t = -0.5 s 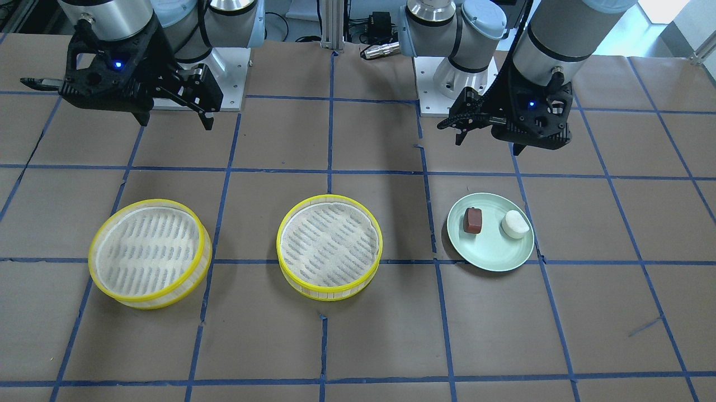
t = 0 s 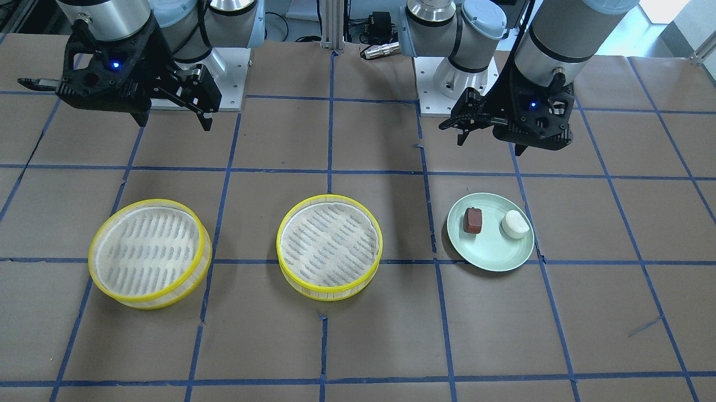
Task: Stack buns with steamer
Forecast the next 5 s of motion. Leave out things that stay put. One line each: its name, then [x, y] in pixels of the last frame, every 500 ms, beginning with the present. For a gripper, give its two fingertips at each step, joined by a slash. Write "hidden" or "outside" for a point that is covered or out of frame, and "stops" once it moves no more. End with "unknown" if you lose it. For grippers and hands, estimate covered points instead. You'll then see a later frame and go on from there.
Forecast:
yellow-rimmed steamer tray: [150, 254] [150, 254] [150, 254] [150, 254] [148, 253] [144, 252] [131, 244] [172, 244] [214, 244] [259, 240] [305, 235]
white bun: [515, 224] [515, 224] [515, 224] hidden hidden hidden [408, 212] [367, 234] [325, 257] hidden hidden
robot's left gripper: [517, 151]/[464, 143] [521, 177]/[474, 171] [536, 219]/[496, 216] [533, 231]/[500, 229] [520, 231]/[516, 231] [505, 214]/[503, 214] [409, 214]/[408, 214] [351, 231]/[343, 232] [439, 244]/[400, 244] [519, 222]/[480, 219] [506, 217]/[469, 215]
robot's right gripper: [200, 129]/[142, 125] [117, 157]/[61, 154] [95, 221]/[46, 223] [107, 251]/[66, 253] [102, 253]/[84, 254] [91, 252]/[87, 252] [73, 243]/[69, 243] [82, 241]/[78, 241] [144, 242]/[140, 242] [238, 230]/[234, 230] [266, 224]/[263, 224]

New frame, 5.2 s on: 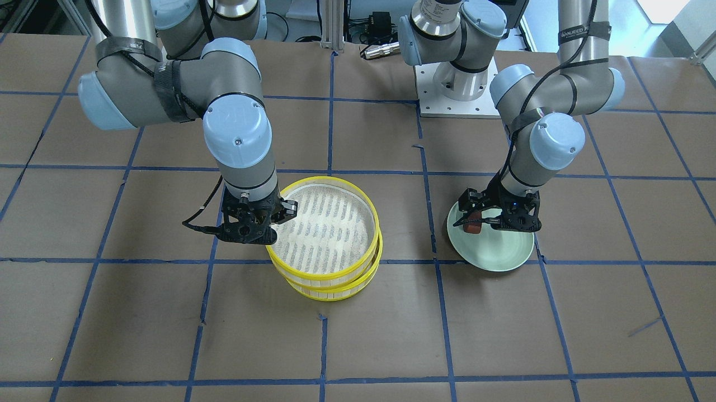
brown bun: [473, 220] [480, 226] [475, 202] [436, 203] [391, 212] [348, 219] [351, 207] stops
robot's left gripper: [499, 216]/[465, 214] [484, 220]/[475, 219] [477, 200]/[474, 200] [426, 177]/[422, 177] [369, 207]/[366, 206] [380, 213]/[339, 213] [392, 211]/[344, 206] [472, 196]/[422, 186] [528, 164]/[474, 158] [534, 158]/[480, 153] [530, 158]/[477, 153]
robot's right gripper: [268, 224]/[264, 224] [275, 226]/[272, 226] [280, 227]/[269, 227] [265, 221]/[222, 218] [213, 165]/[160, 157] [206, 140]/[150, 133] stops

